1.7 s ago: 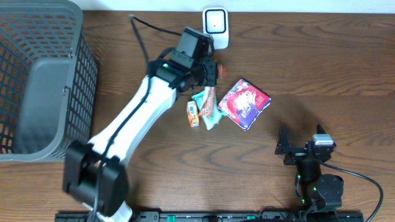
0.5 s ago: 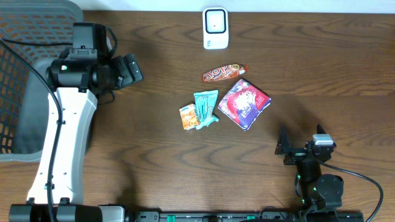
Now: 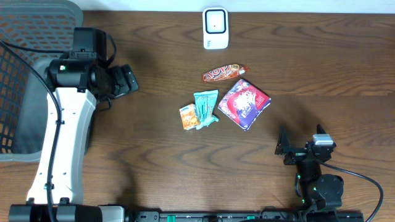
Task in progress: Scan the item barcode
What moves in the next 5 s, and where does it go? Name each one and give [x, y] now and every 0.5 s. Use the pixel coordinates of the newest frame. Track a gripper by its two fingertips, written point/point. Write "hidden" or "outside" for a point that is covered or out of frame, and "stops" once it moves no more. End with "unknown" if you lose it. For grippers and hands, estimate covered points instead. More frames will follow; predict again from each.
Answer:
purple and red packet: [244, 104] [244, 104] [244, 104] [244, 104] [244, 104] [244, 104] [244, 104] [245, 104] [251, 108] [256, 112] [256, 112]
left gripper: [129, 66]/[137, 89] [129, 69]/[137, 93] [129, 73]/[137, 96] stops
right gripper: [282, 126]/[319, 125] [276, 130]/[307, 124] [270, 134]/[295, 123] [265, 135]/[279, 119] [262, 133]/[258, 111] [259, 127]/[251, 108] [257, 119]/[251, 107] [256, 116]/[252, 109] [268, 115]/[267, 107] [297, 113]/[307, 92] [286, 110]/[295, 90]

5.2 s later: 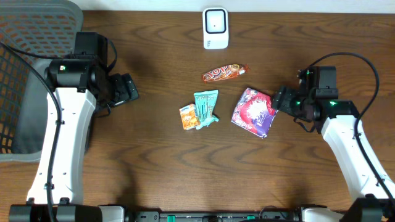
purple and red packet: [256, 112] [253, 112] [261, 107] [284, 97] [285, 99] [261, 100] [251, 101] stops
right gripper: [272, 107]/[280, 87] [263, 110]/[269, 99] [266, 107]/[270, 97] [277, 105]/[278, 88] [257, 116]/[249, 101] [247, 96]/[241, 76] [269, 87]/[266, 63] [292, 82]/[292, 54] [271, 81]/[272, 55] [238, 88]/[236, 66] [234, 107]/[224, 91]

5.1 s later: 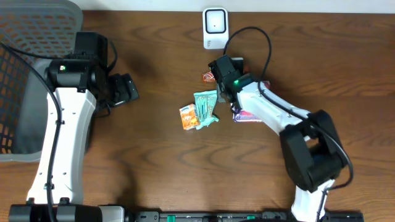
purple and red packet: [251, 101] [248, 91] [248, 68] [249, 51] [251, 52] [252, 52] [252, 52] [252, 52] [252, 53] [253, 57] [236, 23]
right gripper: [233, 111]/[222, 96] [237, 93]/[229, 79] [254, 86]/[257, 73] [269, 80]/[275, 67] [268, 67]/[262, 54] [266, 51]/[260, 35] [264, 34]/[261, 15] [261, 35]/[262, 19] [259, 49]/[256, 41] [261, 59]/[264, 53] [248, 29]/[247, 21]

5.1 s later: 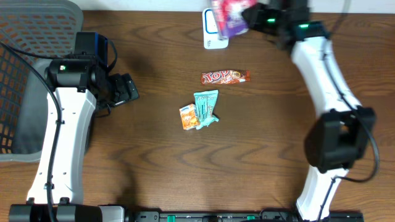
purple and red packet: [231, 15] [214, 22] [285, 48] [356, 74] stops
red-brown candy bar: [225, 77] [225, 77] [225, 77] [225, 77] [225, 77] [225, 77] [226, 78] [226, 78] [230, 79] [234, 80] [241, 77]
right gripper: [245, 22]/[243, 13] [220, 35]/[223, 22] [282, 45]/[289, 31] [344, 55]/[355, 41] [293, 45]/[305, 35] [224, 57]/[232, 43] [227, 76]/[224, 60] [231, 95]/[215, 76] [234, 94]/[218, 75] [237, 93]/[221, 74] [240, 87]/[228, 73]

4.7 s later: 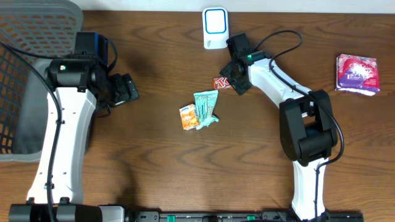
red-brown candy bar: [236, 80] [244, 75] [228, 50] [215, 24] [273, 36] [331, 47] [333, 59] [321, 72] [318, 74] stops
teal packet: [206, 109] [206, 109] [206, 109] [206, 109] [206, 109] [206, 109] [206, 109] [206, 109] [206, 109] [208, 107] [217, 83]
right gripper: [238, 93]/[222, 73] [241, 83]/[232, 73] [225, 61]/[220, 51] [213, 42]/[211, 28] [270, 51]/[268, 40] [327, 59]/[326, 52] [304, 64]/[308, 54] [261, 67]/[272, 54] [225, 91]/[234, 77] [207, 107]/[212, 96] [218, 86]/[219, 80]

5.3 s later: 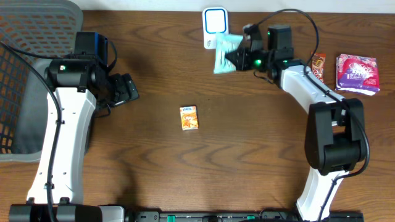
teal packet: [227, 53] [231, 10] [228, 15] [270, 23] [312, 63] [309, 61] [306, 60] stops
small orange tissue pack: [189, 118] [189, 118] [189, 118] [189, 118] [189, 118] [189, 118] [189, 118] [195, 118] [204, 118] [212, 118] [217, 120]
right gripper: [228, 60]/[225, 55] [230, 23]/[227, 11] [231, 25]/[226, 16] [277, 31]/[272, 24] [313, 68]/[311, 61] [263, 78]/[266, 67] [212, 89]/[221, 73] [207, 99]/[214, 82] [212, 110]/[216, 92] [217, 120]/[218, 102] [203, 112]/[199, 92]

